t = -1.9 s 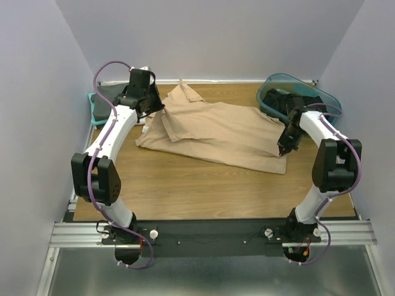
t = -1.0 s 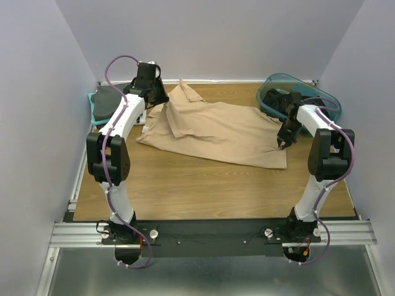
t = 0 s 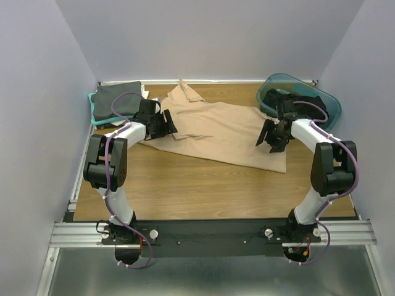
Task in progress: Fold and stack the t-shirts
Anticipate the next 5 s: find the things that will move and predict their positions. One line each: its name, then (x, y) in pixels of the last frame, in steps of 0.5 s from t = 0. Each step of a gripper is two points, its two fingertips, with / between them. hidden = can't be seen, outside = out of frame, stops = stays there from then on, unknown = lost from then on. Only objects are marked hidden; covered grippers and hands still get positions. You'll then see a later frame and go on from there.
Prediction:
tan t-shirt: (214, 130) (215, 134) (215, 144) (215, 152) stops
robot's left gripper: (164, 135)/(177, 130) (161, 143)/(174, 138) (157, 159)/(170, 153) (156, 163)/(168, 157) (166, 166)/(176, 162) (171, 164)/(176, 162) (179, 153)/(179, 153) (188, 145)/(188, 145) (193, 142)/(193, 142) (198, 143)/(198, 143) (195, 139)/(208, 137)
robot's right gripper: (256, 145)/(270, 151) (256, 153)/(270, 160) (257, 170)/(271, 178) (256, 168)/(270, 176) (256, 167)/(269, 175) (256, 168)/(270, 176) stops

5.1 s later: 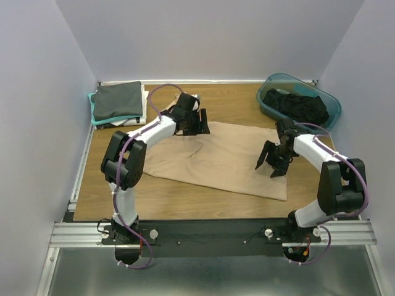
tan t-shirt: (215, 155) (214, 155) (213, 157) (211, 165) (210, 172) stops
robot's left gripper: (196, 134)/(210, 133) (169, 143)/(183, 140) (159, 156)/(173, 152) (156, 171)/(169, 165) (154, 176)/(167, 168) (160, 130)/(174, 124) (166, 118)/(178, 114) stops
robot's right gripper: (256, 168)/(270, 176) (256, 149)/(270, 155) (254, 159)/(268, 165) (255, 173)/(269, 181) (257, 173)/(272, 181) (272, 149)/(286, 154) (279, 145)/(289, 149) (280, 145)/(288, 148) (280, 144)/(288, 147) (283, 142)/(290, 146) (281, 142)/(286, 145)

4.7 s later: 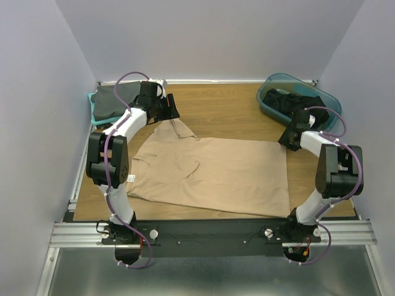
tan t-shirt: (210, 171) (210, 171) (210, 171) (210, 171) (210, 171) (209, 166) (211, 152) (211, 150) (210, 154) (210, 158) (209, 159)
robot's left gripper: (167, 117)/(179, 115) (168, 118)/(179, 116) (166, 120)/(178, 117) (168, 116)/(178, 113) (174, 114)/(175, 113) (175, 104)/(175, 104) (173, 85)/(173, 85) (165, 97)/(165, 97) (162, 112)/(162, 112) (159, 120)/(159, 120) (155, 127)/(155, 127)
robot's right gripper: (281, 142)/(288, 146) (282, 142)/(285, 143) (282, 143)/(282, 143) (282, 143)/(282, 143) (282, 143)/(282, 143) (282, 144)/(282, 144) (285, 123)/(285, 123) (286, 123)/(286, 123) (285, 137)/(285, 137) (286, 145)/(286, 145) (286, 152)/(286, 152)

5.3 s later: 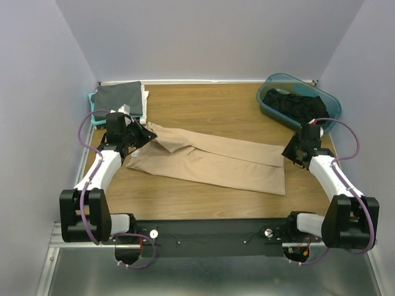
robot's left gripper: (156, 135)/(156, 135) (156, 138)/(156, 138) (151, 143)/(151, 143) (150, 148)/(150, 148) (151, 148)/(151, 148) (151, 148)/(151, 148) (150, 154)/(152, 153) (145, 159)/(154, 152) (144, 165)/(152, 158) (143, 155)/(151, 148) (156, 144)/(164, 139)
robot's right gripper: (284, 153)/(292, 157) (272, 151)/(281, 155) (236, 152)/(245, 154) (181, 149)/(189, 147) (169, 157)/(177, 155) (173, 153)/(173, 153) (179, 153)/(179, 153) (188, 162)/(188, 162) (189, 162)/(189, 162) (185, 166)/(196, 162) (211, 144)/(225, 142)

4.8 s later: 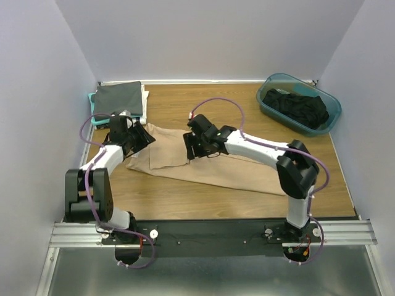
tan t-shirt: (209, 159) (210, 159) (214, 161) (219, 163) (222, 164) (225, 163) (223, 161) (219, 159) (218, 159) (215, 157) (211, 155)
robot's left gripper: (147, 145)/(155, 139) (160, 144)/(168, 139) (166, 139)/(174, 134) (167, 126)/(176, 122) (169, 147)/(179, 143) (176, 141)/(185, 137) (182, 126)/(191, 122) (188, 108)/(197, 105) (192, 122)/(202, 119) (196, 126)/(205, 123) (201, 119)/(210, 116)
robot's right gripper: (189, 156)/(202, 153) (231, 148)/(244, 148) (239, 157)/(253, 158) (240, 159)/(254, 159) (234, 162)/(247, 160) (231, 163)/(244, 162) (225, 165)/(236, 165) (221, 167)/(233, 167) (225, 173)/(236, 173) (218, 177)/(230, 177) (210, 176)/(222, 176)

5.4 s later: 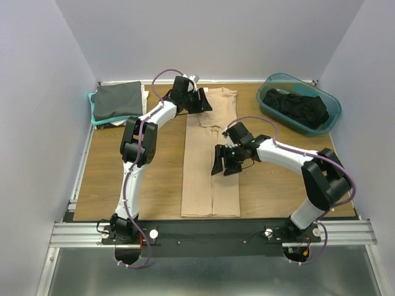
tan t-shirt: (211, 154) (211, 154) (211, 154) (211, 154) (211, 154) (211, 154) (211, 154) (211, 154) (211, 146) (211, 137) (211, 132)
robot's left gripper: (203, 110)/(212, 108) (189, 143)/(199, 142) (183, 187)/(193, 185) (181, 198)/(191, 196) (178, 205)/(189, 203) (178, 213)/(186, 211) (183, 214)/(185, 214) (185, 211)/(185, 211) (191, 191)/(191, 191) (188, 166)/(188, 166) (190, 139)/(190, 139)
robot's right gripper: (212, 174)/(224, 175) (223, 193)/(235, 194) (230, 210)/(240, 210) (236, 214)/(244, 215) (237, 215)/(241, 215) (236, 215)/(240, 216) (237, 215)/(238, 216) (238, 212)/(238, 212) (232, 193)/(232, 193) (232, 168)/(232, 168) (234, 147)/(234, 147)

